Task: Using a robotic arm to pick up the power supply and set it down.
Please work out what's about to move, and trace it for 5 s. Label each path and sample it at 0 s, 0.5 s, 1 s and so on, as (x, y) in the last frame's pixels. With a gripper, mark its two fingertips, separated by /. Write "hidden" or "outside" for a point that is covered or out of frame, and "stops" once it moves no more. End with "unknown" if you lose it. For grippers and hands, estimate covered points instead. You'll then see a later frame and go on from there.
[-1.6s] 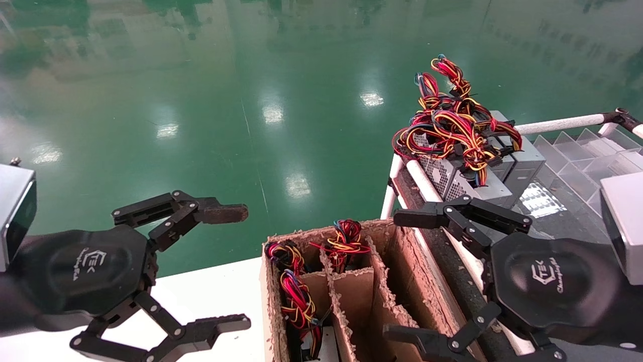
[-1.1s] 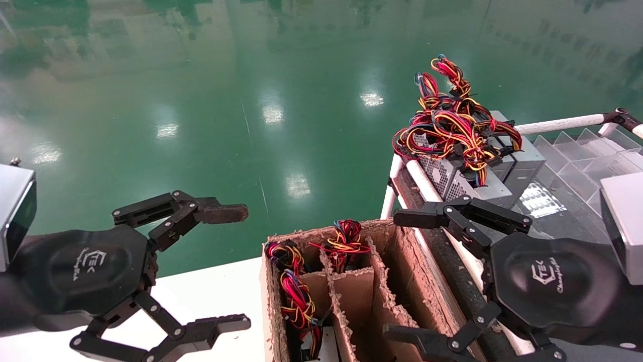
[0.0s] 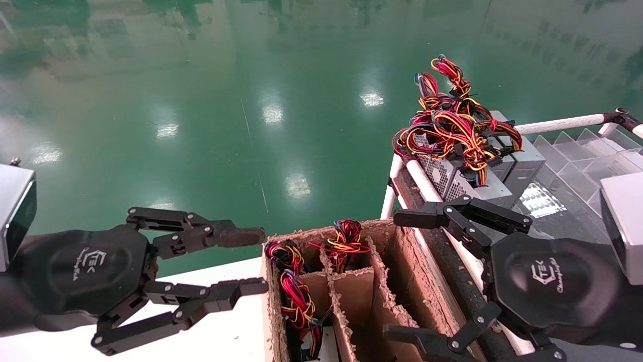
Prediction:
grey power supply with cables: (309, 327) (309, 327) (309, 327) (309, 327) (309, 327) (309, 327) (305, 328) (306, 321) (318, 279) (339, 229) (402, 147)
robot's left gripper: (261, 294)/(261, 232) (267, 271)/(267, 251) (267, 264)/(267, 257) (266, 275)/(266, 247) (258, 301)/(258, 227) (247, 320)/(250, 215) (244, 325)/(247, 212) stops
robot's right gripper: (388, 330)/(393, 238) (387, 329)/(393, 239) (371, 313)/(382, 244) (325, 329)/(338, 275) (302, 347)/(315, 295) (296, 344)/(308, 301) (290, 328)/(296, 305) (290, 310)/(292, 301) (300, 260)/(303, 254) (348, 167)/(351, 161) (422, 64)/(426, 58)

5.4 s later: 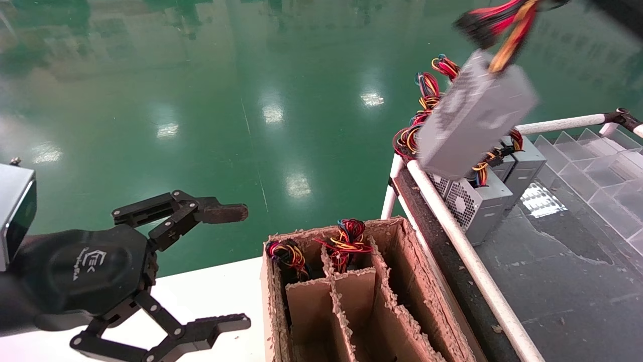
grey power supply with cables: (477, 93) (561, 145) (565, 180) (536, 187) (522, 183) (515, 182) (513, 183) stops
robot's right gripper: outside outside (610, 118)/(615, 113) (557, 130)/(561, 126) (526, 129)/(530, 125) (514, 131)/(518, 127) (518, 131)/(522, 126) (524, 125)/(536, 114) (515, 127)/(539, 102) (487, 146)/(511, 110) (449, 185)/(468, 138)

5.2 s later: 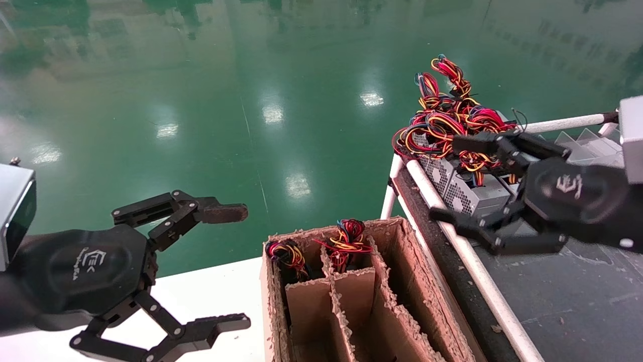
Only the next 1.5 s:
robot's right gripper: (433, 210)/(449, 156) (393, 310)/(400, 226) (385, 343)/(389, 246) (387, 332)/(393, 240)

